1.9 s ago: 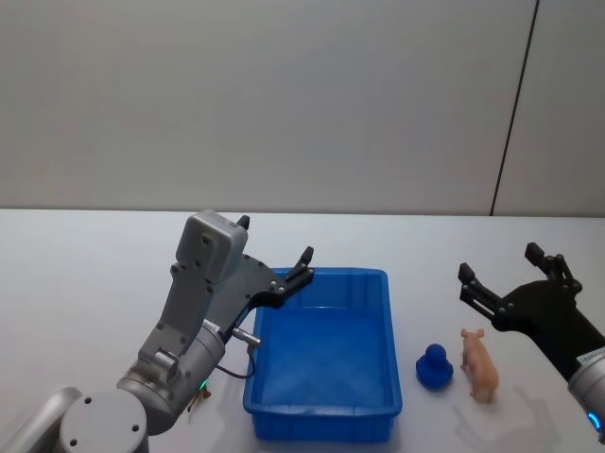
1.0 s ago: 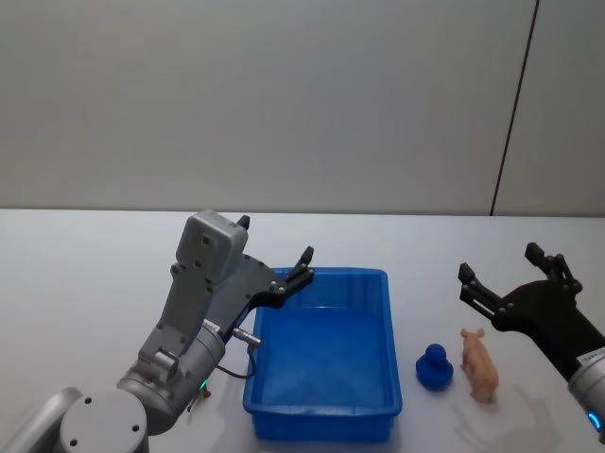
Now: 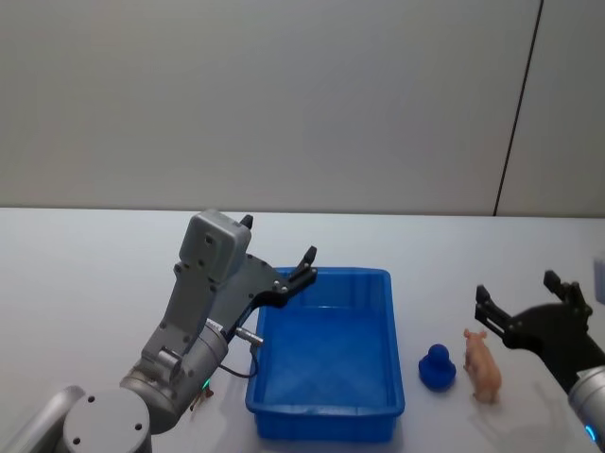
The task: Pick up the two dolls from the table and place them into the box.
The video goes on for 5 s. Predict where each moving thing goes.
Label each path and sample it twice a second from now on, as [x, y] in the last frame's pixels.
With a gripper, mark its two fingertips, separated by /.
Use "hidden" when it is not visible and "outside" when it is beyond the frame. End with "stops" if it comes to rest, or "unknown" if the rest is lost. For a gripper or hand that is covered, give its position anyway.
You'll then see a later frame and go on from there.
pink toy pig: [479, 365] [479, 365] [479, 365] [481, 360] [482, 355] [478, 338] [455, 306] [388, 313] [305, 382] [298, 385] [296, 386]
robot's right gripper: [477, 290]/[540, 275] [479, 331]/[542, 318] [464, 362]/[523, 349] [461, 373]/[507, 363] [466, 370]/[488, 366] [473, 348]/[496, 344] [445, 319]/[468, 313] [382, 311]/[403, 301] [320, 323]/[358, 302] [334, 330]/[387, 306] [396, 325]/[454, 307]

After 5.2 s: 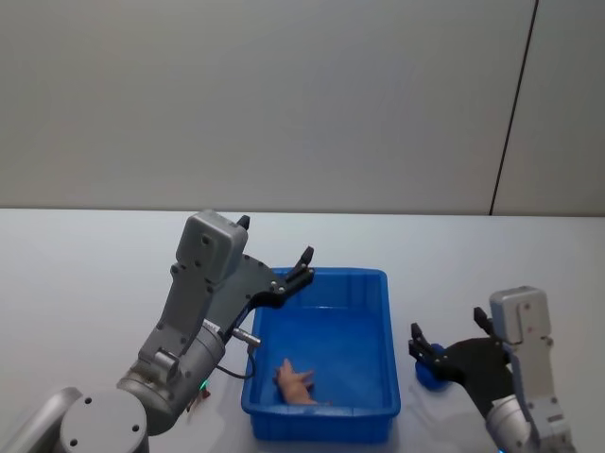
blue rubber duck: [434, 368] [434, 368] [434, 368] [435, 368] [439, 362] [444, 344] [426, 310] [369, 298] [289, 311] stops
robot's right gripper: [415, 327]/[474, 312] [420, 343]/[477, 328] [413, 348]/[467, 333] [408, 345]/[446, 334] [425, 346]/[440, 342] [428, 330]/[440, 327] [409, 290]/[419, 286] [349, 283]/[363, 276] [296, 312]/[330, 288] [318, 316]/[368, 286] [382, 307]/[438, 285]

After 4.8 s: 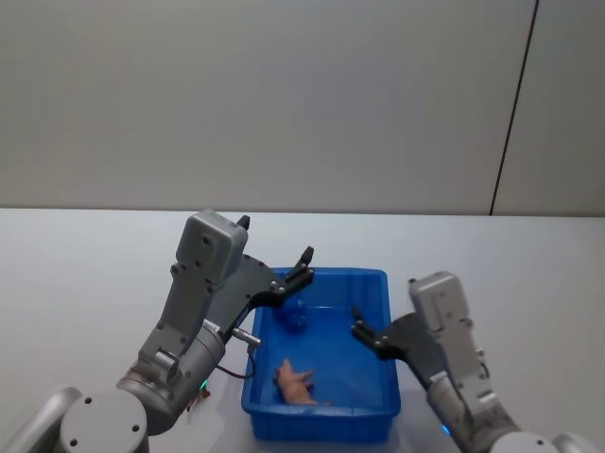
brown toy lion: [195, 358] [195, 358] [195, 358] [195, 358] [195, 358] [195, 358] [195, 358] [194, 356] [195, 342] [202, 305] [236, 277]
robot's left gripper: [244, 224]/[303, 253] [244, 224]/[303, 253] [226, 233]/[286, 259] [190, 261]/[250, 275] [166, 295]/[223, 302] [155, 326]/[210, 332] [159, 347]/[212, 354] [173, 354]/[209, 359] [182, 346]/[202, 350] [186, 307]/[206, 312] [219, 264]/[238, 272]
robot's right gripper: [357, 309]/[411, 283] [411, 309]/[470, 291] [429, 310]/[489, 295] [434, 311]/[495, 296] stops

